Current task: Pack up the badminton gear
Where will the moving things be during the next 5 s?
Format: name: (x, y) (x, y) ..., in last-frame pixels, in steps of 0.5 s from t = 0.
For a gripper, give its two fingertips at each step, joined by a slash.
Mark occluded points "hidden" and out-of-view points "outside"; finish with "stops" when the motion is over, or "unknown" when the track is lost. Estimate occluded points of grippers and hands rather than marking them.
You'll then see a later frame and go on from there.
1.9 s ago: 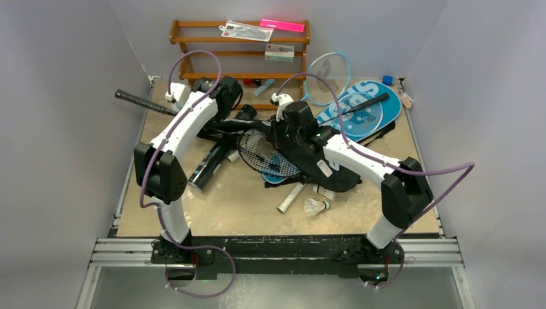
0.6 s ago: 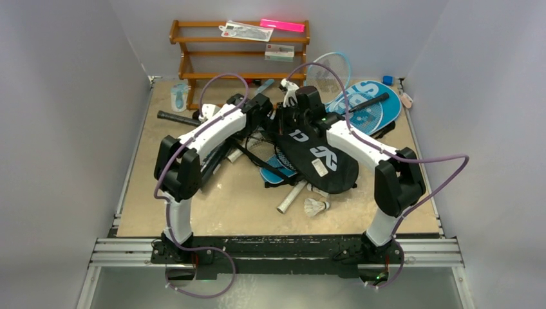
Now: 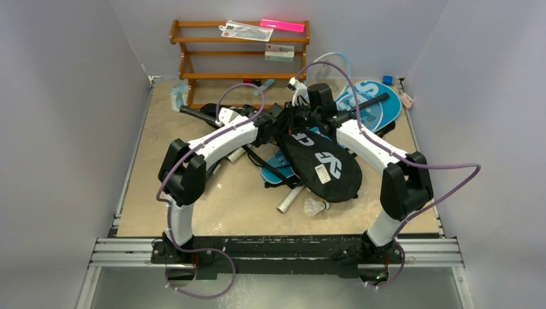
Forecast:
black Crossway racket bag: (303, 155) (314, 149) (308, 149) (307, 149) (306, 150) (304, 151) (304, 151) (305, 150) (304, 151) (303, 152) (307, 157)
black badminton racket: (282, 154) (294, 154) (294, 154) (294, 154) (293, 155) (292, 157) (294, 158) (298, 159) (298, 160) (299, 160) (300, 166)
robot's left gripper: (250, 135)/(250, 134) (250, 138)/(259, 122) (203, 143)/(213, 125) (198, 143)/(207, 127) (206, 135)/(211, 126) (206, 126)/(207, 122) (219, 125)/(220, 121) (219, 132)/(221, 128) (219, 134)/(220, 130) (220, 133)/(221, 129) (200, 123)/(205, 114)
robot's right gripper: (274, 130)/(274, 130) (285, 126)/(285, 126) (285, 128)/(285, 128) (285, 129)/(285, 129) (284, 130)/(284, 130) (281, 132)/(281, 132) (280, 140)/(280, 140) (278, 132)/(285, 127) (255, 150)/(261, 141) (251, 146)/(258, 136) (255, 143)/(256, 141)

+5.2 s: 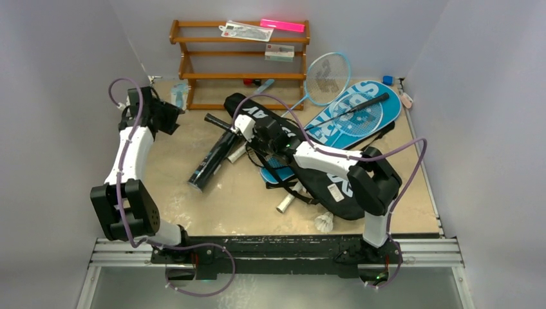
black badminton racket: (301, 172) (305, 166) (306, 165) stops
white feather shuttlecock: (324, 223) (340, 227) (343, 227) stops
robot's left gripper: (179, 123)/(184, 112) (207, 129)/(211, 121) (231, 122)/(234, 116) (236, 119)/(238, 115) (239, 123)/(240, 119) (242, 124)/(244, 119) (241, 119)/(243, 114) (244, 117)/(246, 113) (245, 93)/(245, 92) (240, 115)/(242, 110) (245, 114)/(247, 109)
robot's right gripper: (256, 143)/(257, 141) (262, 132)/(264, 130) (265, 128)/(267, 126) stops

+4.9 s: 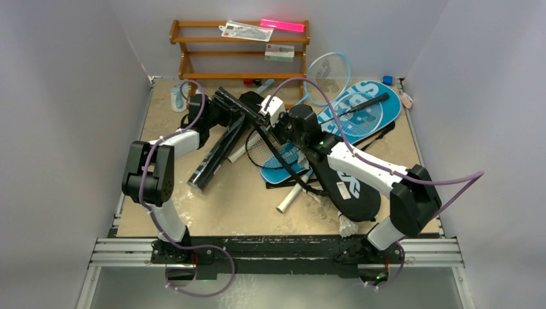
black Crossway racket bag: (318, 164) (318, 164) (318, 164) (317, 161) (315, 158) (313, 157) (311, 155) (308, 148) (305, 136) (301, 128) (303, 127)
black badminton racket: (310, 164) (310, 164) (310, 164) (309, 162) (308, 160) (308, 159) (309, 158) (307, 151) (306, 140) (303, 132) (305, 131)
robot's left gripper: (242, 112)/(244, 107) (250, 120)/(252, 115) (254, 119)/(256, 114) (259, 118)/(261, 113) (257, 111)/(257, 110) (252, 107)/(253, 106) (250, 103)/(251, 102) (248, 101)/(249, 100) (246, 94)/(247, 93) (246, 86)/(247, 86) (247, 85)/(248, 85)
robot's right gripper: (267, 128)/(268, 126) (267, 128)/(268, 126) (267, 128)/(268, 126) (267, 128)/(268, 126) (267, 127)/(269, 125) (267, 127)/(269, 125) (269, 122)/(271, 121) (275, 119)/(283, 114) (276, 115)/(292, 102) (282, 105)/(293, 97) (280, 110)/(294, 98)

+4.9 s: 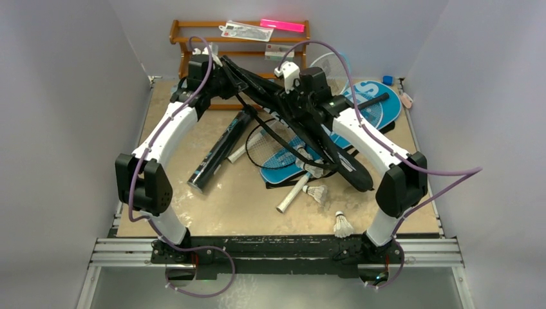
black Crossway racket bag: (302, 125) (310, 136) (310, 138) (307, 129) (305, 122) (304, 135) (305, 135) (307, 135) (305, 136) (297, 135) (297, 142)
black badminton racket: (304, 129) (308, 137) (309, 138) (309, 128) (307, 122) (303, 137) (304, 137) (305, 138) (304, 139) (299, 154) (299, 161)
robot's left gripper: (246, 86)/(247, 85) (249, 86)/(250, 85) (249, 88)/(250, 87) (249, 88)/(249, 88) (246, 92)/(247, 91) (240, 90)/(241, 89) (242, 87)/(243, 87) (242, 87)/(243, 87) (241, 88)/(242, 87) (204, 90)/(210, 86) (197, 121)/(204, 115)
robot's right gripper: (282, 108)/(293, 100) (281, 96)/(295, 82) (273, 103)/(288, 85) (280, 96)/(292, 83) (267, 86)/(277, 73) (264, 98)/(276, 80) (251, 80)/(260, 68) (257, 83)/(259, 81) (259, 85)/(259, 85) (261, 88)/(261, 88) (258, 92)/(258, 92)

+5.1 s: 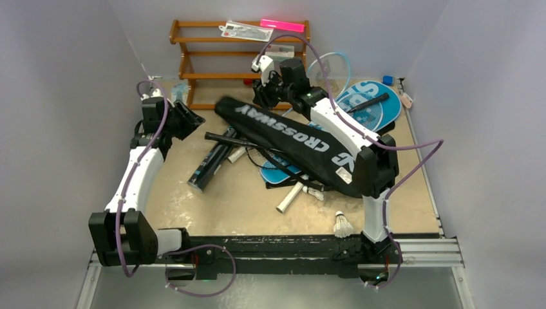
black badminton racket: (300, 161) (300, 161) (300, 160) (302, 153) (303, 149) stops
robot's left gripper: (196, 126)/(203, 120) (202, 141)/(211, 135) (204, 142)/(213, 137) (203, 144)/(212, 138) (202, 144)/(211, 138) (202, 143)/(211, 137) (201, 143)/(210, 137) (202, 144)/(210, 138) (196, 130)/(204, 123) (203, 124)/(210, 113) (208, 117)/(212, 110)
robot's right gripper: (254, 100)/(259, 94) (277, 121)/(298, 109) (291, 132)/(312, 130) (280, 123)/(299, 120) (278, 122)/(297, 119) (277, 123)/(296, 120) (277, 124)/(296, 121) (282, 123)/(302, 119) (269, 143)/(289, 132) (253, 161)/(273, 155) (235, 157)/(254, 151)

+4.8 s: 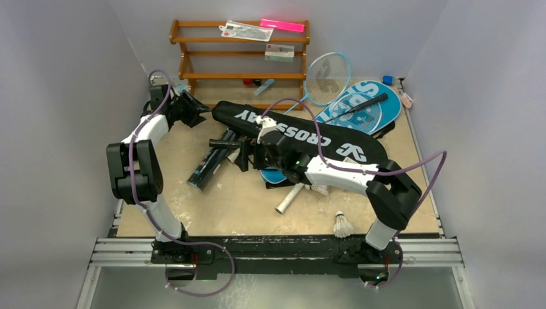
black Crossway racket bag: (307, 141) (307, 141) (307, 139) (307, 134) (309, 127) (319, 132) (322, 136) stops
black badminton racket: (305, 150) (305, 150) (306, 150) (307, 145) (312, 135) (322, 141) (327, 144) (330, 146) stops
robot's left gripper: (206, 117)/(211, 110) (211, 121)/(216, 111) (222, 113)/(223, 110) (217, 107)/(218, 105) (218, 116)/(219, 114) (229, 133)/(230, 131) (233, 150)/(234, 149) (243, 187)/(249, 184) (242, 183)/(259, 185) (238, 179)/(258, 184) (255, 174)/(274, 186)
robot's right gripper: (237, 160)/(255, 155) (234, 156)/(254, 149) (239, 161)/(260, 154) (261, 143)/(279, 152) (271, 131)/(287, 143) (288, 121)/(299, 131) (292, 123)/(303, 130) (298, 147)/(312, 152) (298, 156)/(312, 160) (292, 176)/(303, 180) (287, 182)/(297, 187)

